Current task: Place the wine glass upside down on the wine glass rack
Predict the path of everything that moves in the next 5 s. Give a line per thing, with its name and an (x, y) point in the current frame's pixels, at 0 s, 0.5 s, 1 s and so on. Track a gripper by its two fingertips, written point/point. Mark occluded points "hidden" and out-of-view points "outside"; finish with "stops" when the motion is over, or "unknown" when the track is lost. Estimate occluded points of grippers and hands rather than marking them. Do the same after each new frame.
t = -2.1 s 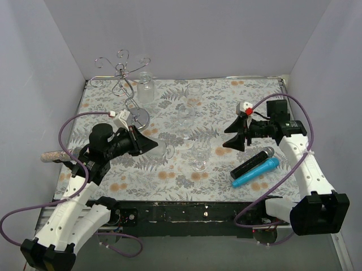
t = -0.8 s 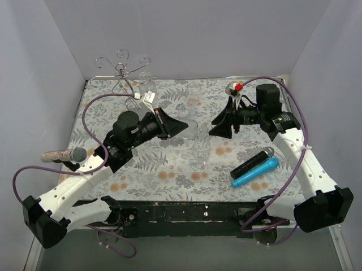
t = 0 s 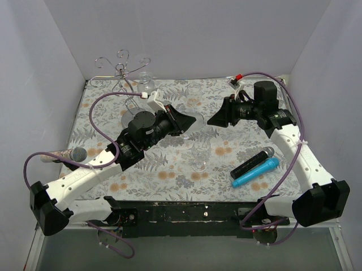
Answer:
ribbed clear wine glass: (192, 121) (194, 120) (197, 118) (201, 116) (209, 105) (221, 88) (220, 82) (203, 85) (184, 93) (174, 103) (174, 104)
robot's left gripper: (193, 118)/(195, 118) (195, 116)/(196, 116) (196, 117)/(198, 117) (196, 116)/(204, 115) (182, 115)/(197, 115) (162, 116)/(176, 116) (159, 116)/(174, 116) (159, 115)/(172, 115) (158, 114)/(168, 113) (158, 107)/(164, 99) (161, 107)/(165, 97)
robot's right gripper: (207, 122)/(211, 119) (206, 121)/(208, 120) (207, 119)/(207, 119) (212, 118)/(212, 118) (222, 110)/(222, 110) (236, 80)/(236, 80) (240, 68)/(240, 68) (215, 69)/(215, 69) (190, 78)/(190, 78) (176, 97)/(176, 97) (178, 96)/(178, 96)

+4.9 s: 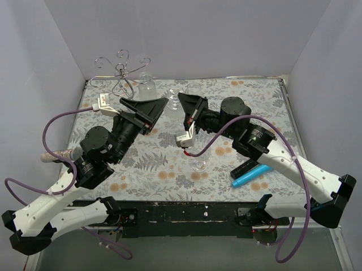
ribbed clear wine glass: (174, 103) (174, 105) (174, 107) (174, 109) (172, 113) (168, 115) (164, 118) (161, 119) (158, 119) (155, 113) (150, 105)
robot's left gripper: (161, 108)/(166, 97) (167, 104)/(170, 93) (173, 105)/(174, 100) (173, 104)/(174, 103) (171, 109)/(171, 109) (167, 113)/(167, 112) (163, 116)/(163, 115) (159, 117)/(160, 117) (157, 117)/(157, 116) (151, 113)/(152, 112) (150, 100)/(150, 99)
robot's right gripper: (178, 96)/(178, 96) (177, 99)/(177, 99) (177, 102)/(177, 102) (177, 103)/(177, 103) (177, 109)/(176, 108) (181, 113)/(178, 105) (185, 113)/(182, 105) (188, 115)/(185, 105) (208, 93)/(209, 76) (219, 90)/(227, 71) (228, 112)/(239, 97)

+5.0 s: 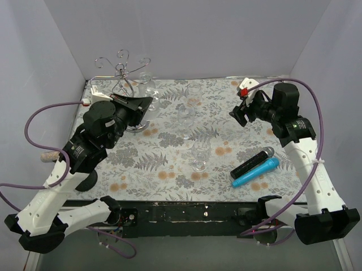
ribbed clear wine glass: (150, 104) (142, 97) (139, 98) (135, 99) (132, 99) (130, 96) (126, 94) (121, 93) (119, 95) (120, 98) (121, 100)
robot's left gripper: (149, 98)/(150, 97) (144, 91)/(145, 90) (142, 96)/(143, 95) (133, 93)/(133, 92) (132, 91)/(132, 89) (128, 88)/(129, 86) (125, 86)/(125, 85) (119, 84)/(119, 83) (114, 87)/(114, 86) (115, 90)/(115, 88) (118, 92)/(118, 91)
robot's right gripper: (229, 113)/(239, 98) (231, 127)/(241, 115) (231, 135)/(239, 123) stops

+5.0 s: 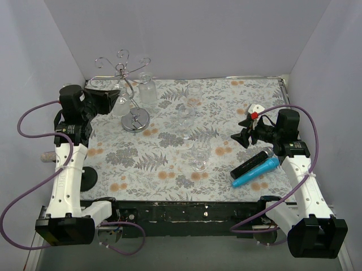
robot's left gripper: (118, 92)/(118, 91) (122, 93)/(122, 91) (123, 95)/(123, 89) (123, 103)/(123, 86) (125, 109)/(126, 89) (119, 117)/(127, 105) (111, 131)/(126, 126) (117, 145)/(132, 142) (121, 144)/(136, 145) stops
robot's right gripper: (231, 135)/(238, 124) (231, 135)/(238, 124) (231, 135)/(238, 123) (231, 136)/(238, 124) (231, 136)/(238, 124) (230, 139)/(236, 127) (233, 135)/(240, 123) (234, 138)/(241, 125) (233, 135)/(239, 123) (227, 128)/(232, 116) (218, 125)/(222, 113)

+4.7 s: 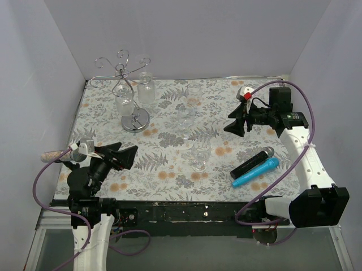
smooth clear wine glass: (194, 96) (194, 96) (194, 96) (194, 96) (194, 96) (194, 96) (194, 96) (194, 96) (196, 98) (197, 98) (202, 97)
robot's right gripper: (223, 128)/(228, 117) (214, 123)/(217, 110) (211, 114)/(216, 101) (209, 106)/(214, 95) (208, 98)/(216, 89) (203, 89)/(212, 85) (197, 84)/(206, 81) (197, 88)/(203, 86) (202, 86)/(202, 86) (205, 85)/(205, 85) (211, 79)/(211, 79)

